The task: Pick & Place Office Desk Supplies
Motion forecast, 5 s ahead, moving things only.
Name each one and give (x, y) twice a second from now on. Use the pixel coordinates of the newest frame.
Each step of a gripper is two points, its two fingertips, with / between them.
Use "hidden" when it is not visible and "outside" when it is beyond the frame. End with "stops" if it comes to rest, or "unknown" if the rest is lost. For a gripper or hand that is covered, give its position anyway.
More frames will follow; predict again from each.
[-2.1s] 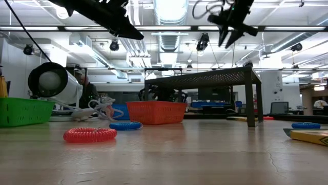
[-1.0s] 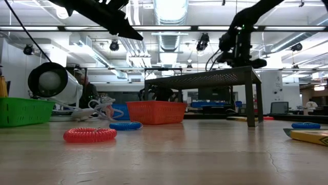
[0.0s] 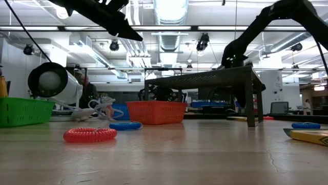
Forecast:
yellow crayon box: (242, 119) (242, 119) (242, 119) (251, 119) (259, 119) (263, 119) (263, 119) (263, 119) (259, 119) (255, 119) (255, 119)
robot's right gripper: (243, 108)/(243, 108) (243, 112)/(244, 112) (241, 118)/(241, 118) (248, 120)/(248, 120) (264, 117)/(264, 117) (265, 113)/(265, 113) (261, 113)/(261, 113) (258, 117)/(258, 117) (250, 117)/(250, 117) (261, 117)/(261, 117) (258, 118)/(258, 118)

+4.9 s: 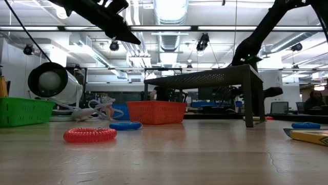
yellow crayon box: (255, 119) (256, 119) (258, 119) (272, 120) (285, 120) (288, 120) stops
robot's right gripper: (258, 117)/(258, 117) (250, 117)/(250, 117) (250, 121)/(250, 121) (266, 120)/(266, 120) (282, 123)/(282, 123) (268, 103)/(268, 103) (261, 65)/(261, 65) (288, 76)/(288, 76) (283, 79)/(283, 79) (276, 71)/(276, 71) (290, 87)/(290, 87)

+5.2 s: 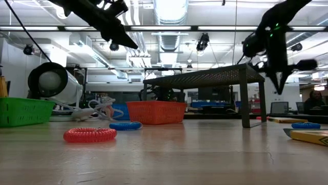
yellow crayon box: (288, 120) (288, 120) (297, 121) (302, 122) (299, 122) stops
robot's right gripper: (281, 95)/(281, 95) (282, 119)/(282, 119) (291, 121)/(291, 121) (298, 123)/(298, 123) (293, 120)/(293, 120) (270, 86)/(270, 86) (280, 72)/(280, 72) (293, 89)/(293, 89) (301, 96)/(301, 96) (310, 110)/(310, 110) (308, 120)/(308, 120)

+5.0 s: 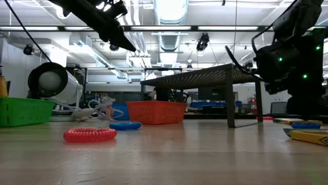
yellow crayon box: (298, 121) (295, 123) (296, 123) (298, 124) (287, 124) (327, 127) (327, 128) (311, 128) (293, 127) (255, 132) (230, 134)
robot's left gripper: (135, 50)/(135, 50) (135, 49)/(135, 50) (135, 50)/(135, 51) (135, 50)/(135, 51) (135, 50)/(135, 50) (135, 50)/(135, 50) (134, 51)/(135, 50) (143, 26)/(141, 19) outside (141, 4)/outside (144, 32)/(145, 15)
robot's right gripper: (308, 120)/(308, 120) (305, 125)/(305, 125) outside (298, 114)/(298, 114) (296, 128)/(296, 128) outside outside outside (298, 128)/(298, 128) (270, 139)/(270, 139) (244, 142)/(244, 142)

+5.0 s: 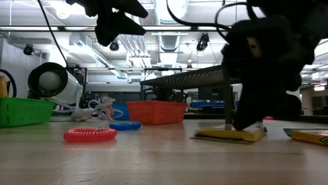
yellow crayon box: (230, 134) (218, 136) (218, 136) (218, 136) (218, 136) (218, 136) (218, 136) (218, 136) (218, 136) (213, 137) (189, 139)
robot's left gripper: (144, 32)/(145, 15) (146, 32)/(147, 15) (145, 33)/(146, 16) (145, 42)/(147, 25) (163, 76)/(169, 57) (166, 84)/(173, 68) (176, 105)/(185, 89) (183, 117)/(195, 103) (186, 121)/(197, 107) (189, 118)/(200, 104) (181, 112)/(191, 97)
robot's right gripper: (244, 142)/(244, 142) (229, 127)/(229, 127) (243, 96)/(243, 96) (271, 118)/(271, 118) (260, 113)/(260, 113) (253, 115)/(253, 115) (251, 120)/(251, 120) (249, 118)/(249, 118) (248, 117)/(248, 117) (248, 116)/(248, 116) (229, 149)/(229, 149)

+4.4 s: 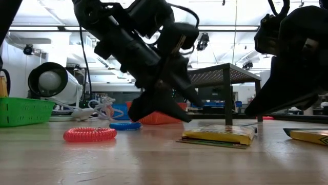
yellow crayon box: (218, 136) (194, 139) (181, 140) (185, 141) (188, 141) (188, 141) (187, 140) (187, 139) (187, 141) stops
blue spiral wrist coil: (126, 126) (126, 126) (126, 126) (126, 126) (128, 125) (130, 124) (130, 124) (128, 124) (121, 125) stops
robot's left gripper: (189, 119)/(200, 105) (183, 114)/(193, 99) (163, 124)/(173, 112) (167, 126)/(176, 113) (177, 131)/(187, 116) (176, 134)/(185, 120) (175, 135)/(184, 121) (174, 132)/(183, 117) (162, 135)/(172, 123) stops
robot's right gripper: (247, 116)/(247, 116) (233, 149)/(233, 149) (211, 136)/(211, 136) (221, 132)/(221, 132) (222, 124)/(222, 124) (228, 124)/(228, 124) (239, 145)/(239, 145) (250, 157)/(250, 157) (248, 141)/(248, 141) (232, 126)/(232, 126) (218, 123)/(218, 123)

